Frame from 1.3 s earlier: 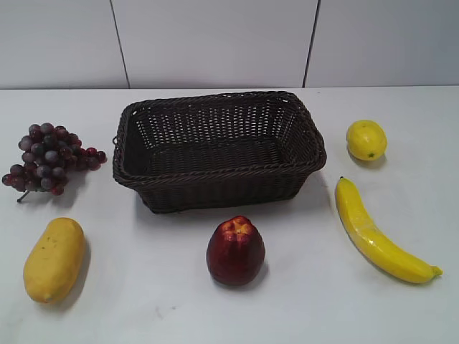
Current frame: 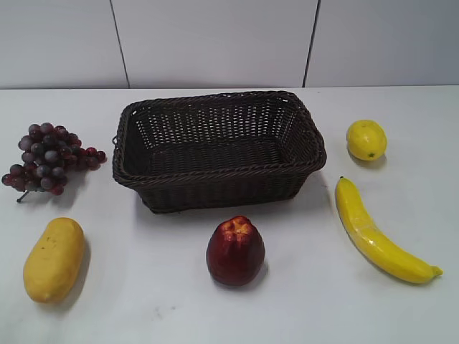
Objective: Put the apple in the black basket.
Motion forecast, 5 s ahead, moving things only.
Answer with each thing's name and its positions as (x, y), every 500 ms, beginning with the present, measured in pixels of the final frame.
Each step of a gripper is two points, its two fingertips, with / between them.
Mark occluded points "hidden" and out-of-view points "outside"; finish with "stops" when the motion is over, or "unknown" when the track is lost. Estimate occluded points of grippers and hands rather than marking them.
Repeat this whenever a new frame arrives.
dark red apple: (235, 251) (235, 251) (235, 251) (235, 251) (237, 248) (267, 133) (229, 118) (215, 142) (216, 147) stops
robot's left gripper: outside (93, 105)/(128, 131) (210, 213)/(237, 261) (234, 223)/(259, 268) (240, 229)/(259, 267) (281, 102)/(307, 134) (215, 88)/(238, 108) (212, 133)/(234, 153) (210, 76)/(238, 98) (115, 10)/(150, 30) outside/(31, 56)

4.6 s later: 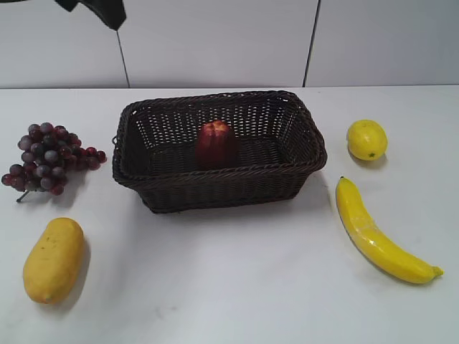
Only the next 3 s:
robot's left gripper: (81, 2)/(119, 19) outside outside outside stops

